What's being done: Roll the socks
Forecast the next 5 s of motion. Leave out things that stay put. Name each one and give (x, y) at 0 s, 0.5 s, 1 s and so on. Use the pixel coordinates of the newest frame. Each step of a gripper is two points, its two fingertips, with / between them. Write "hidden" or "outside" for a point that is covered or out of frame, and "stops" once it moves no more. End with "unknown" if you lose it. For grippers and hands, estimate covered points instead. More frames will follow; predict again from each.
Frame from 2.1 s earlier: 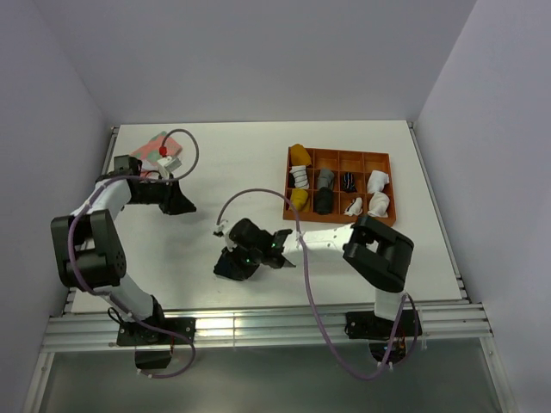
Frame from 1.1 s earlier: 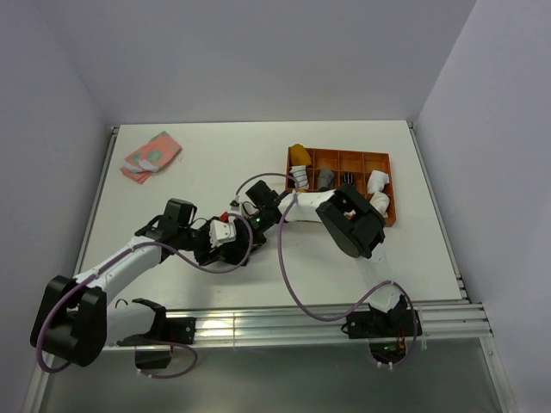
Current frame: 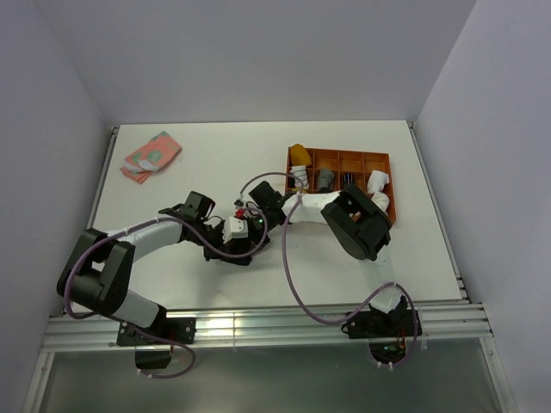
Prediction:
dark navy socks: (235, 253) (234, 253) (232, 256) (229, 260) hidden hidden (230, 263) (231, 262) (232, 260) stops
robot's left gripper: (232, 257)/(232, 257) (233, 259)/(233, 259) (229, 264)/(229, 264) (225, 267)/(225, 267) (222, 271)/(222, 271) (222, 271)/(222, 271) (224, 264)/(224, 266) (214, 224)/(216, 226) (201, 220)/(206, 230) (221, 237)/(224, 253) (227, 250)/(228, 266)
robot's right gripper: (240, 258)/(241, 258) (252, 250)/(262, 249) (258, 259)/(268, 255) (241, 269)/(252, 259) (221, 274)/(229, 261) (225, 277)/(230, 268) (228, 271)/(229, 270) (236, 267)/(236, 266) (234, 268)/(235, 267) (234, 265)/(235, 265) (236, 261)/(237, 261)

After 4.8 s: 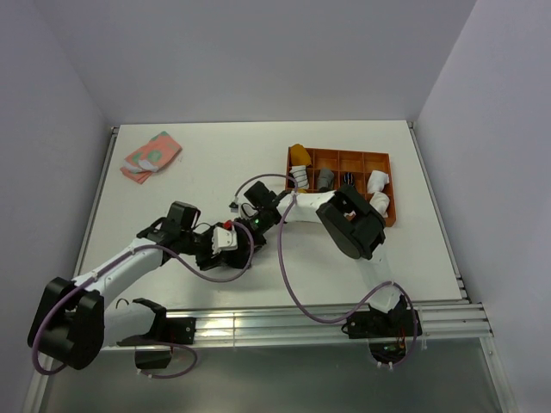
robot's left gripper: (226, 246)/(227, 263) (228, 252)/(229, 266) (231, 257)/(231, 259) (234, 258)/(235, 260) (233, 261)/(233, 262) (231, 262)/(231, 263) (229, 266)/(229, 267) (228, 268)/(228, 268) (227, 268)/(227, 268) (227, 262)/(228, 263) (219, 211)/(220, 212)
robot's right gripper: (236, 261)/(237, 261) (236, 261)/(237, 261) (238, 261)/(238, 261) (246, 254)/(255, 252) (266, 252)/(276, 250) (254, 263)/(263, 255) (231, 270)/(239, 258) (231, 276)/(237, 263) (231, 278)/(236, 266) (231, 271)/(233, 267) (230, 268)/(233, 264)

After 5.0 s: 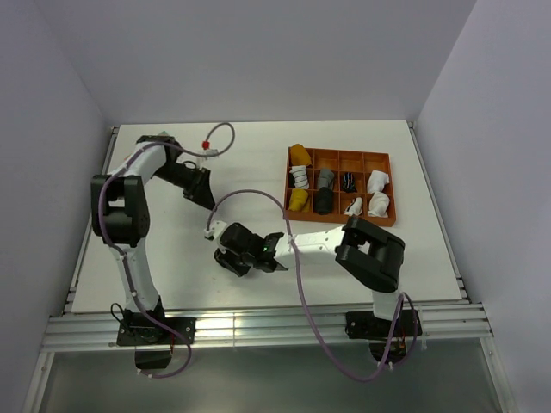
dark navy socks: (233, 264) (251, 237) hidden hidden hidden hidden (320, 156) (325, 158) stops
robot's left gripper: (216, 208)/(217, 209) (200, 194)/(202, 194) (199, 193)/(201, 194) (201, 192)/(203, 193) (202, 194)/(204, 195) (203, 196)/(204, 197) stops
robot's right gripper: (231, 267)/(234, 264) (248, 243)/(251, 240) (290, 184)/(295, 183) (333, 142)/(337, 142) (333, 146)/(337, 144) (330, 158)/(333, 156) (323, 162)/(327, 160) (323, 168)/(326, 167) (322, 168)/(326, 168) (321, 169)/(327, 169) (321, 167)/(331, 168)

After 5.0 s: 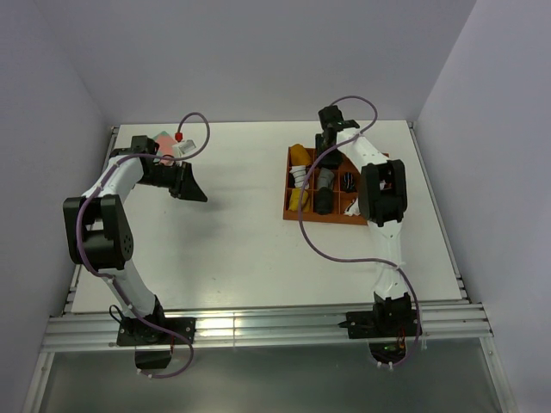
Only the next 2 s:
robot's right gripper: (321, 168)/(331, 168) (321, 165)/(333, 166) (322, 154)/(336, 155) (333, 153)/(351, 155) (332, 195)/(359, 195)

